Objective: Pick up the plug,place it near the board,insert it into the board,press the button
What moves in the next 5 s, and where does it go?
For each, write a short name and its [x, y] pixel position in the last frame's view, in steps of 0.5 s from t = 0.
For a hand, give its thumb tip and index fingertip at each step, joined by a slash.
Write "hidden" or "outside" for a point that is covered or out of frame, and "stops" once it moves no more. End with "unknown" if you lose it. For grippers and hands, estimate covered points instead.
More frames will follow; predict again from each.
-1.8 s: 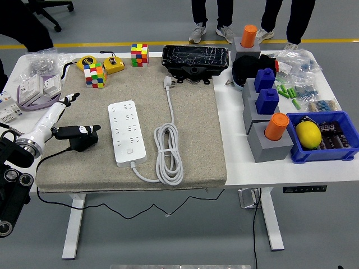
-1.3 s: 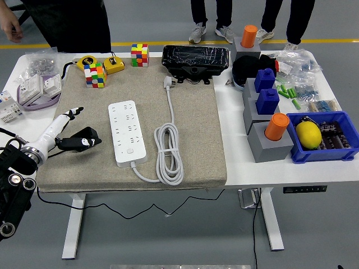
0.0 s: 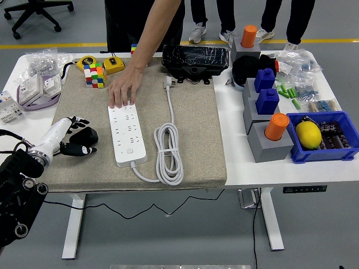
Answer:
black power adapter plug: [84, 139] [85, 141] [84, 141] [83, 136] [87, 125] [101, 119] [111, 123] [110, 128] [107, 128] stops
left robot hand: [96, 150]/[89, 123] [95, 149]/[90, 133] [94, 149]/[88, 133] [92, 144]/[87, 129] [98, 133]/[93, 118] [111, 126]/[107, 111] [118, 130]/[117, 114] [117, 135]/[117, 118] [114, 134]/[113, 118] stops

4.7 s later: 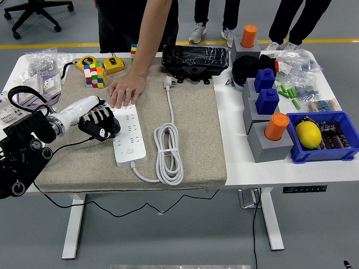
left robot hand: [114, 136]/[113, 119] [113, 137]/[113, 118] [111, 139]/[113, 119] [111, 139]/[113, 119] [111, 139]/[113, 119] [111, 138]/[113, 119] [110, 137]/[113, 118] [111, 136]/[116, 117] [112, 141]/[121, 113] [123, 133]/[125, 100] [85, 49]/[71, 40]

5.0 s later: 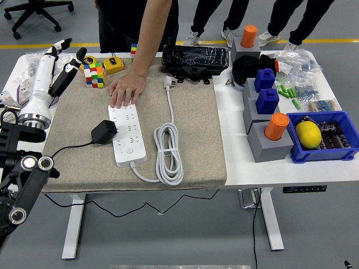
black power adapter plug: [104, 132] [104, 132] [104, 132] [104, 132] [104, 132] [106, 130] [108, 128] stops
left robot hand: [85, 49]/[71, 40] [87, 104]/[65, 94] [112, 127]/[91, 117] [125, 137]/[105, 127] [130, 138]/[110, 127] [135, 138]/[115, 127] [141, 139]/[124, 125] [144, 140]/[128, 125] [150, 129]/[135, 111] [154, 145]/[149, 117] [127, 166]/[138, 142]

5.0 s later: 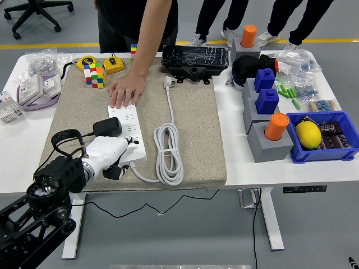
left robot hand: [127, 166]/[138, 142] [121, 172]/[132, 149] [120, 174]/[132, 150] [122, 166]/[134, 142] [126, 160]/[137, 136] [133, 161]/[141, 130] [132, 169]/[136, 130] [126, 171]/[130, 145] [119, 163]/[127, 151] [122, 162]/[131, 149] [122, 163]/[131, 150]

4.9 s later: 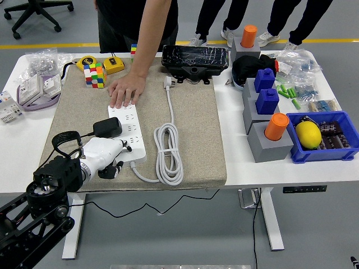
left robot hand: [122, 163]/[131, 150] [121, 163]/[130, 150] [121, 142]/[129, 125] [124, 120]/[124, 91] [123, 136]/[113, 98] [117, 140]/[107, 107] [114, 140]/[108, 114] [111, 139]/[108, 117] stops

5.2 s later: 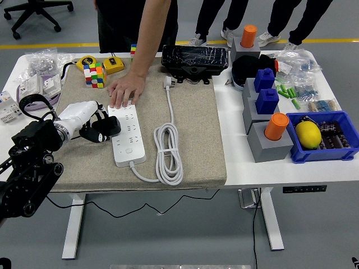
black power adapter plug: [106, 127] [103, 121] [80, 109] [84, 122] [86, 130] [85, 133] stops
left robot hand: [109, 138]/[107, 118] [105, 132]/[103, 112] [84, 120]/[79, 101] [88, 133]/[84, 114] [90, 140]/[85, 121] [92, 140]/[84, 124] [98, 127]/[85, 112] [104, 99]/[90, 82] [80, 75]/[72, 64] [68, 89]/[64, 80] [71, 87]/[66, 77]
right robot hand: [353, 258]/[358, 268] [353, 258]/[358, 268] [353, 257]/[358, 268] [353, 257]/[358, 268] [353, 257]/[358, 268] [354, 258]/[358, 268] [354, 257]/[358, 268] [353, 256]/[358, 268] [347, 257]/[358, 268] [340, 260]/[356, 268] [340, 258]/[356, 268]
human hand on the right: [109, 95]/[112, 107] [109, 95]/[112, 107] [109, 95]/[112, 107] [110, 94]/[112, 107] [93, 58]/[101, 63] outside outside outside outside outside outside

